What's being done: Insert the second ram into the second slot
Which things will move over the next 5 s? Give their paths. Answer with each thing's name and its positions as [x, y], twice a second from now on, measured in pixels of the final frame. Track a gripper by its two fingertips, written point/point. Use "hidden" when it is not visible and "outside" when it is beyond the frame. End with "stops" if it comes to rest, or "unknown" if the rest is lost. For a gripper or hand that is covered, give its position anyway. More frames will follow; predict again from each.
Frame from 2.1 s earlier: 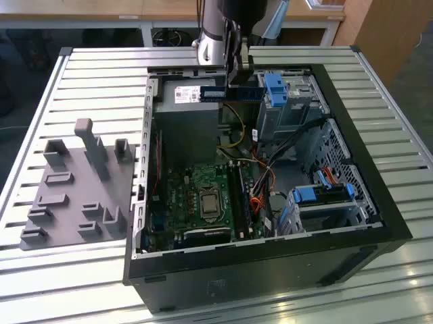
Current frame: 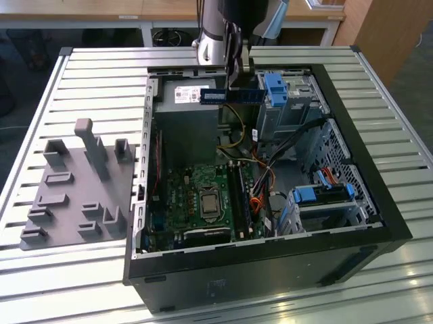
blue RAM stick: [233, 97] [233, 97] [233, 98] [233, 98] [233, 99] [234, 100] [234, 101] [234, 102] [234, 104] [235, 106] [235, 108]
black robot gripper: [232, 95]/[232, 91] [232, 95]/[232, 92] [232, 96]/[232, 92] [233, 96]/[233, 93] [233, 97]/[233, 94] [233, 98]/[233, 95] [233, 99]/[233, 96] [233, 100]/[233, 97] [234, 102]/[234, 99] [234, 105]/[234, 101] [235, 107]/[235, 103]

